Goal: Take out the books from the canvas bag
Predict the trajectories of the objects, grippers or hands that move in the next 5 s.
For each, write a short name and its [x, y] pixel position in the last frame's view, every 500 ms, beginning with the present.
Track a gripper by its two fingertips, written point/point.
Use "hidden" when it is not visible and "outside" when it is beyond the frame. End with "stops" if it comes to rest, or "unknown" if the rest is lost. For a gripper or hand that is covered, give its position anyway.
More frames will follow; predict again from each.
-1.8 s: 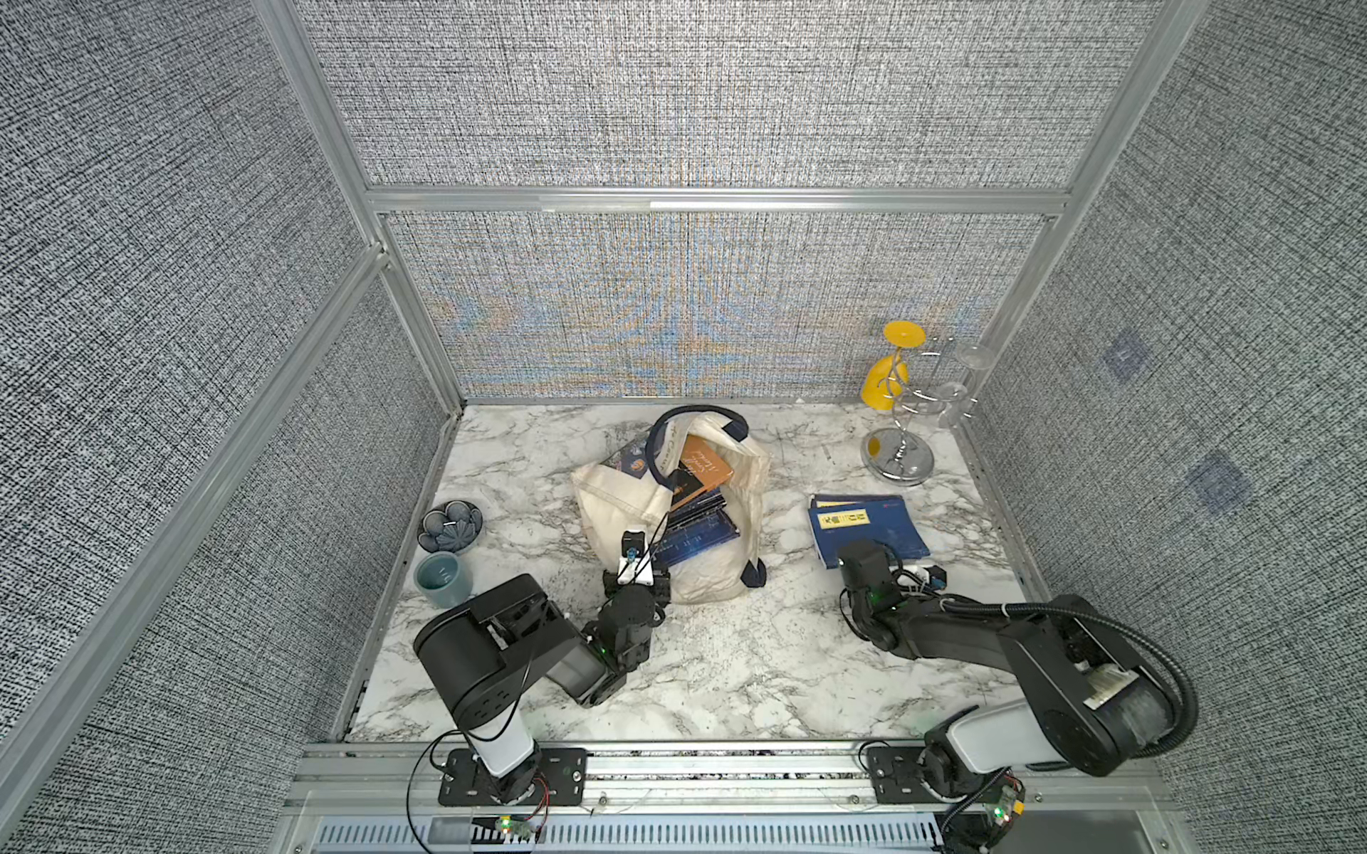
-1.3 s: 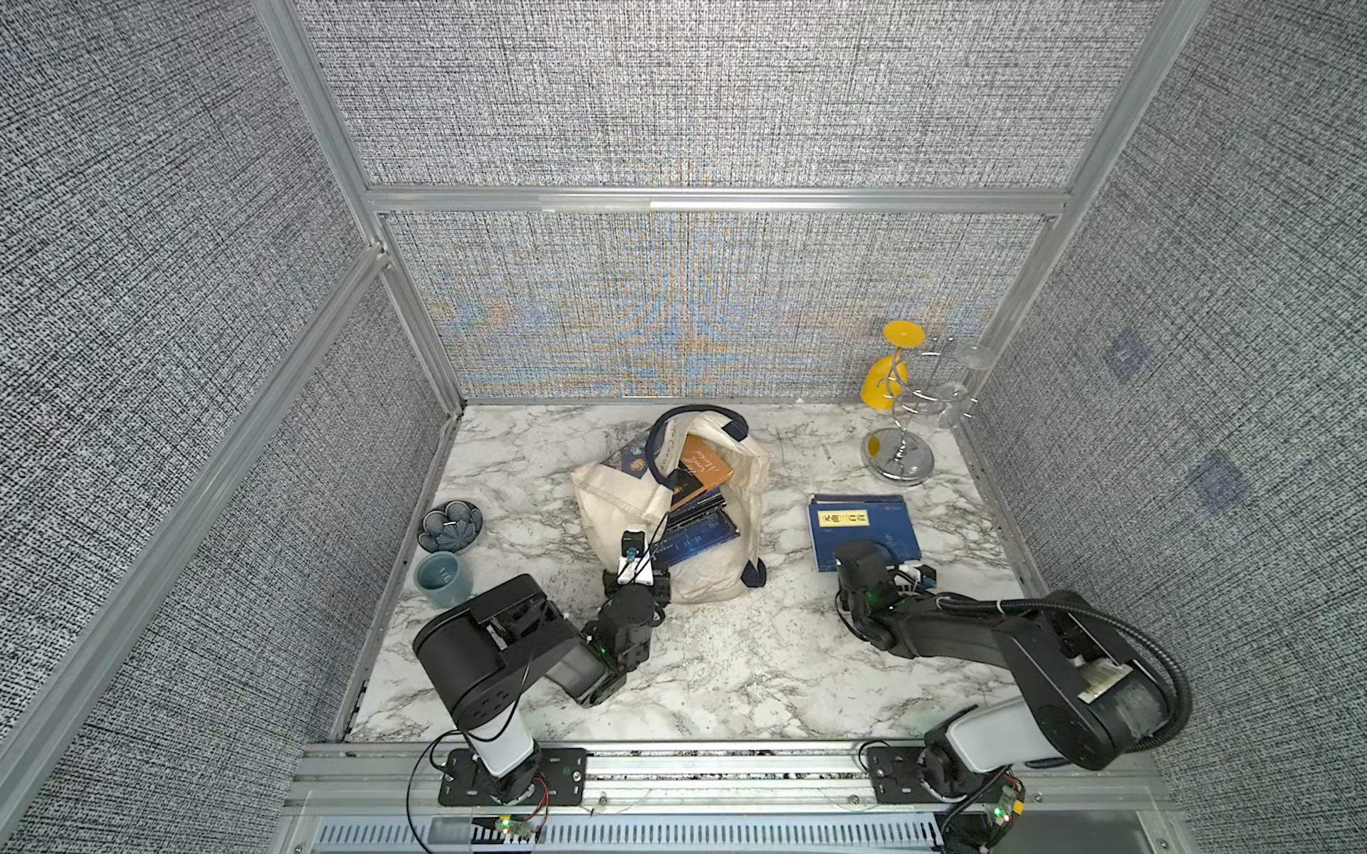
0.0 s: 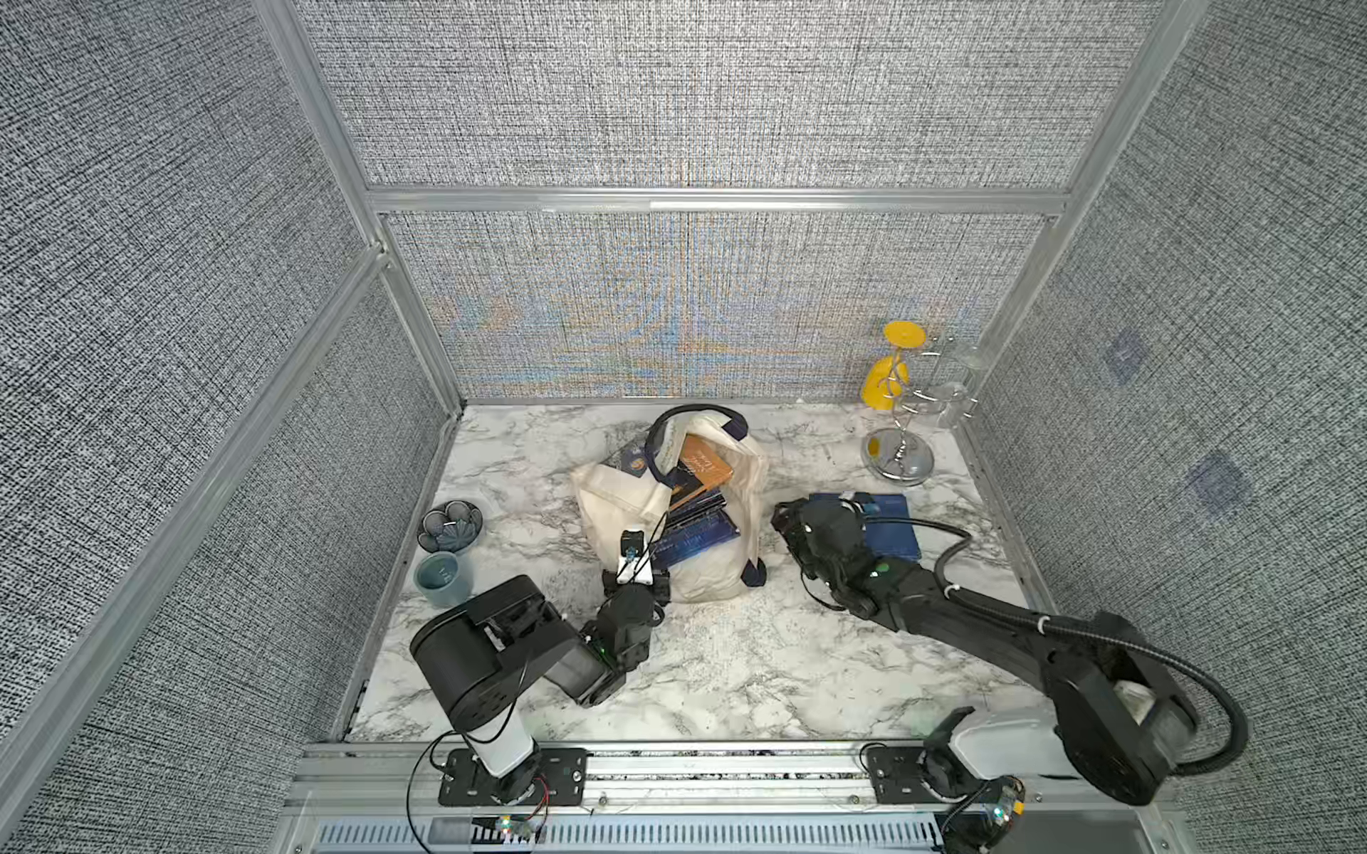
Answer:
orange and black book: [692, 474] [692, 474] [692, 474] [692, 474] [691, 471] [689, 467] [689, 465] [693, 463] [701, 461] [701, 473] [768, 501]
robot's right gripper: [778, 506]/[797, 537] [698, 500]/[724, 521] [680, 501]/[706, 521] [676, 493]/[694, 511] [681, 484]/[689, 490] [675, 465]/[683, 471] [673, 463]/[678, 467] [684, 468]/[686, 470] [686, 473]/[689, 474] [704, 486]/[708, 486] [767, 501]/[770, 501]

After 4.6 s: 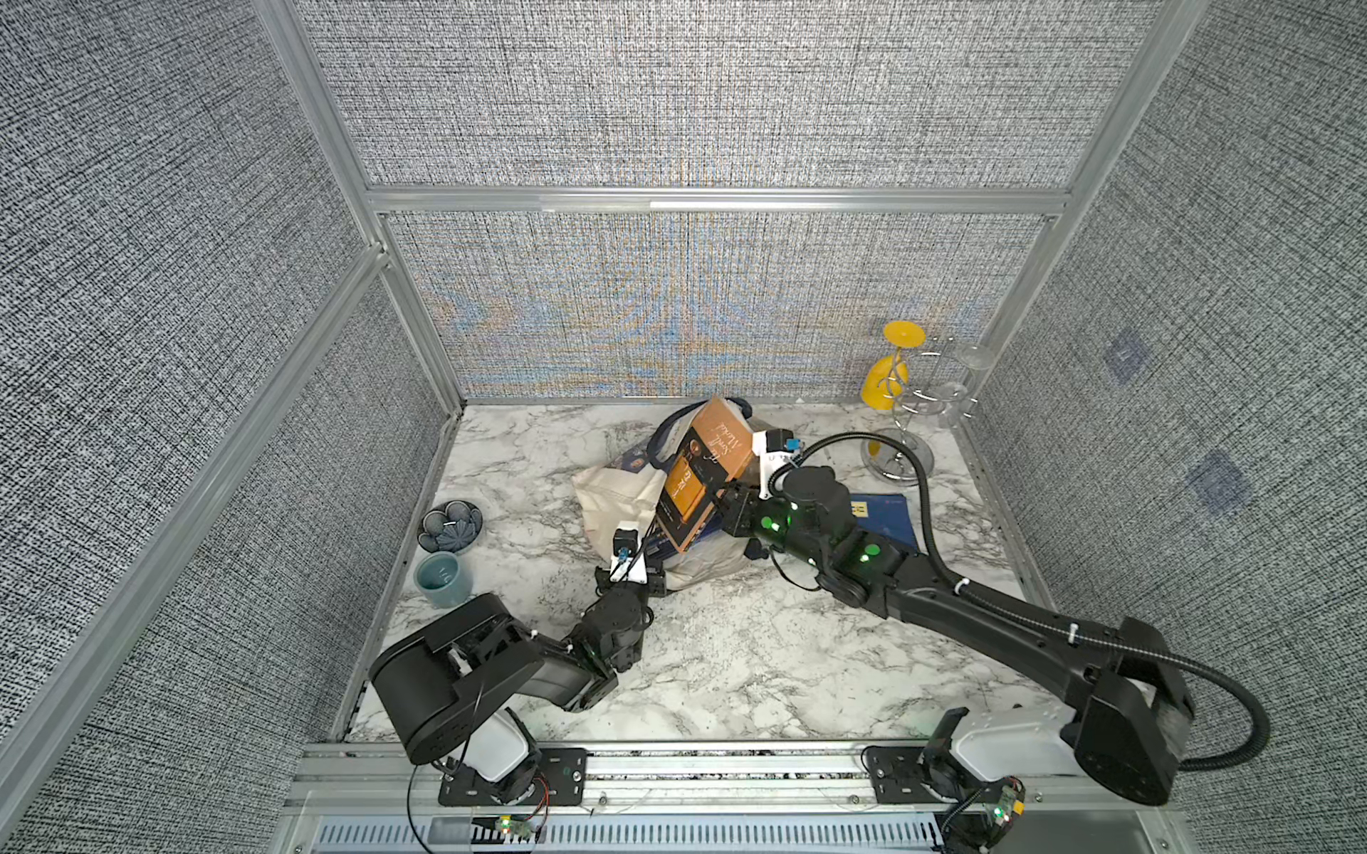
orange and black book: [701, 476] [784, 507] [857, 543] [885, 581] [880, 594] stops
robot's right gripper: [708, 486]/[712, 486] [788, 509]/[792, 510] [864, 575]/[867, 578] [885, 598]/[887, 602] [881, 616]/[883, 620] [884, 628]/[887, 636] [883, 617]/[896, 644] [875, 599]/[898, 649] [860, 577]/[898, 624] [789, 534]/[831, 560] [733, 515]/[768, 536]

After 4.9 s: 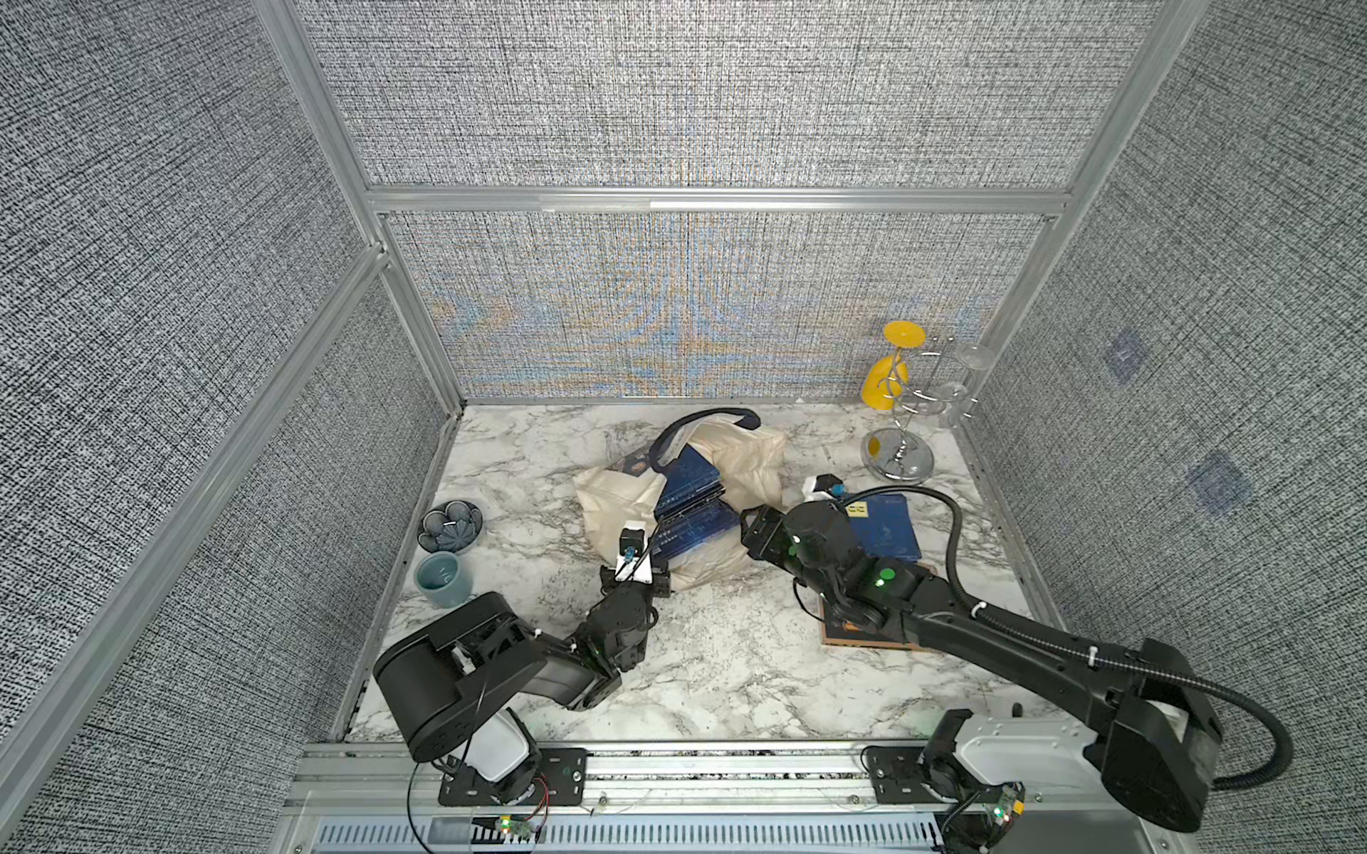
blue book with yellow label: [677, 480] [678, 480] [679, 479] [679, 478] [679, 476] [681, 474] [689, 478] [705, 485] [757, 495] [846, 537] [896, 575]
robot's right gripper: [742, 515]/[780, 536] [692, 499]/[723, 518] [669, 482]/[689, 496] [675, 483]/[692, 497] [671, 474]/[680, 482] [671, 470]/[672, 471] [681, 474]/[682, 476] [703, 488]/[705, 489] [772, 494]/[774, 494] [873, 537]/[875, 538] [898, 584]/[900, 587]

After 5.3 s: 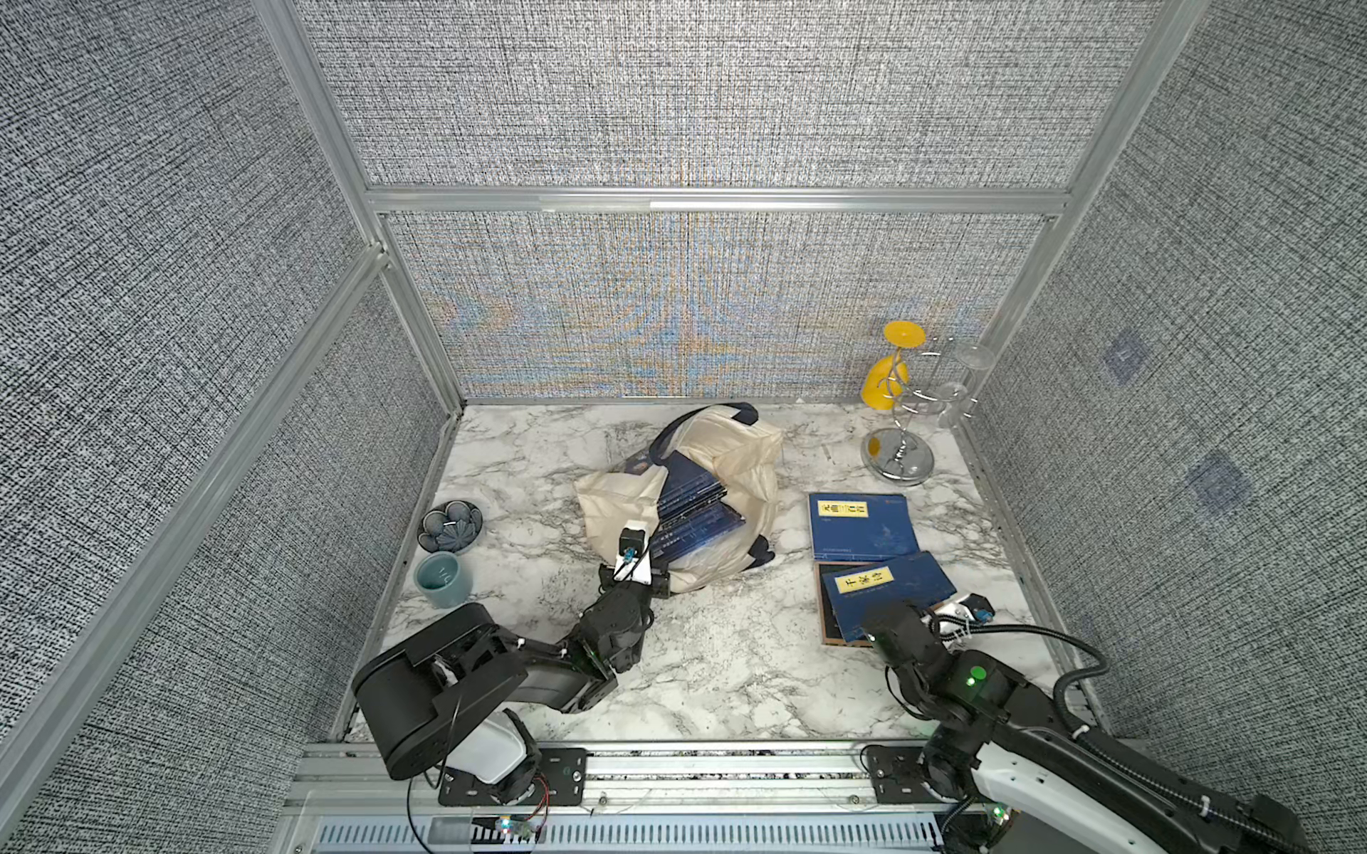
blue book with yellow label: [891, 596] [889, 581] [883, 568] [882, 581] [889, 602] [880, 605] stops
robot's right gripper: [898, 606]/[899, 609] [892, 589]/[893, 592] [885, 584]/[886, 587] [886, 591]/[887, 593] [897, 616]/[898, 619] [884, 626]/[887, 635] [876, 597]/[891, 646] [845, 557]/[878, 596] [712, 532]/[756, 546] [661, 527]/[692, 540] [668, 519]/[686, 530]

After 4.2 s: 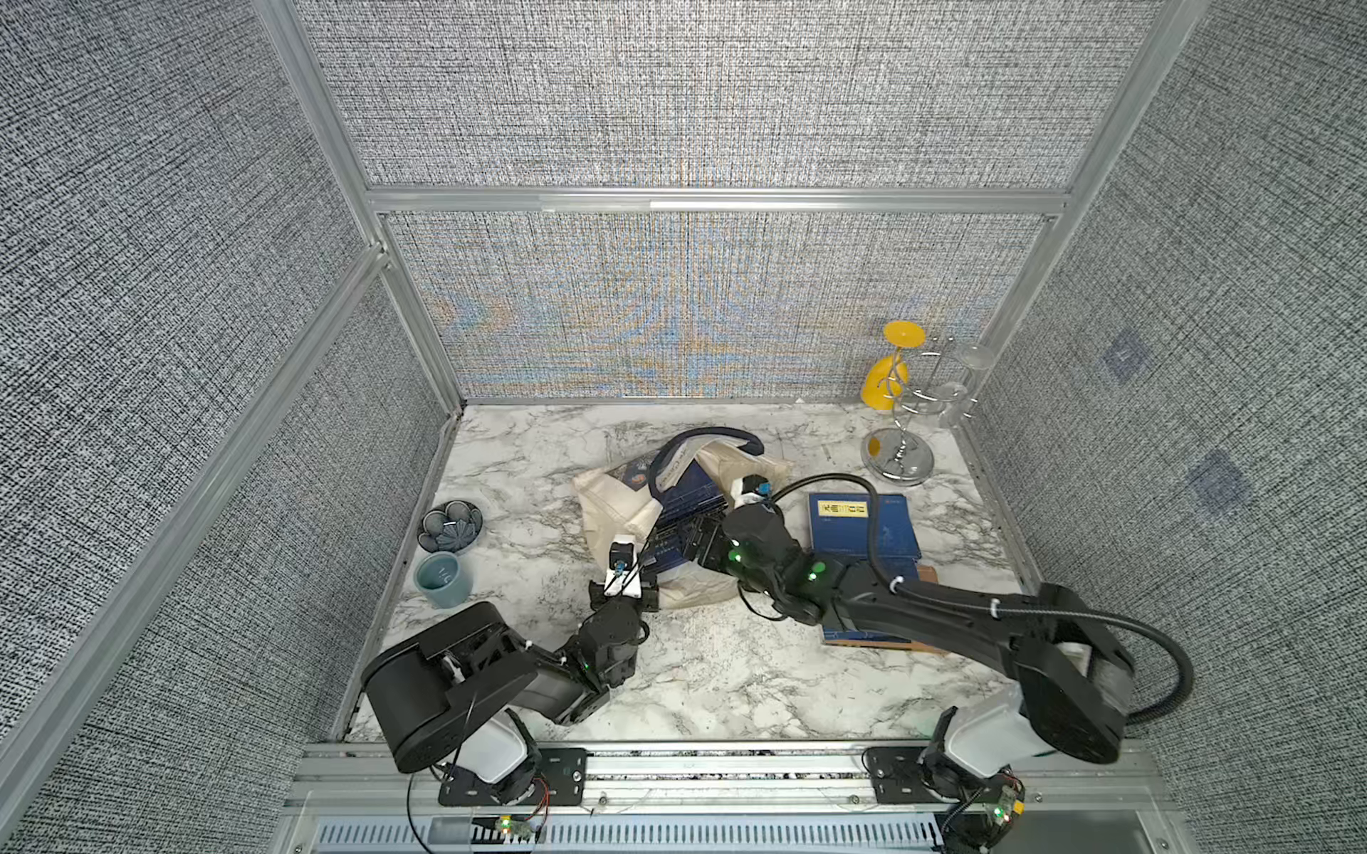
black book with yellow title: [681, 512] [681, 510] [680, 508] [680, 507] [684, 511] [689, 515] [694, 518] [706, 511] [717, 505] [761, 499] [853, 492]
robot's right gripper: [678, 526]/[717, 539] [664, 524]/[685, 534] [669, 514]/[685, 524] [672, 509]/[678, 513] [685, 516]/[690, 519] [676, 527]/[692, 536] [683, 526]/[686, 528] [693, 524]/[696, 527] [707, 521]/[711, 523] [772, 510]/[776, 511] [858, 510]/[863, 511]

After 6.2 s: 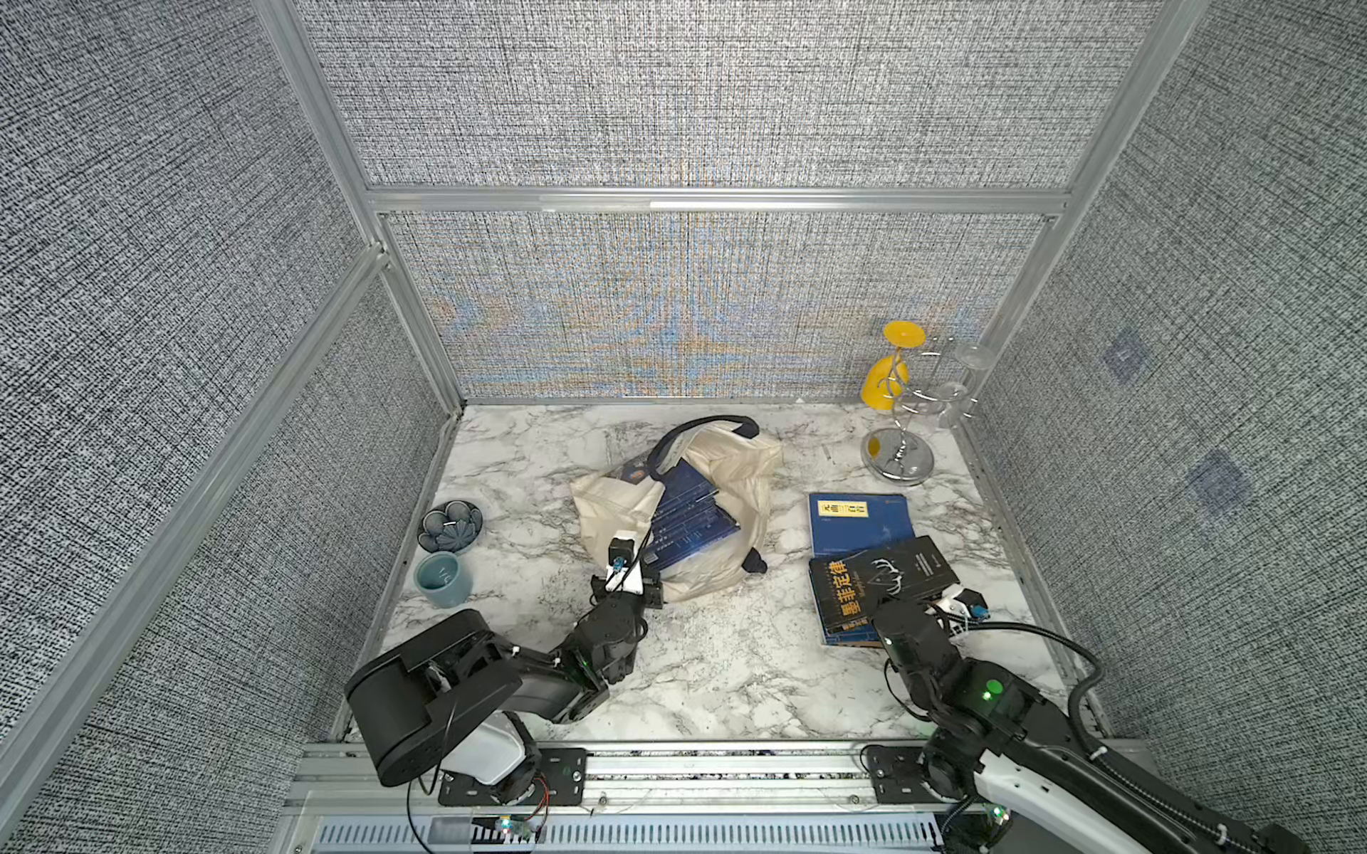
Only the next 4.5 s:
robot's right gripper: [882, 597]/[885, 602] [882, 611]/[891, 634] [881, 594]/[900, 636] [814, 559]/[846, 592] [687, 530]/[722, 544] [672, 533]/[703, 549] [678, 544]/[706, 563] [682, 549]/[697, 561] [685, 539]/[686, 540] [691, 536]/[693, 537]

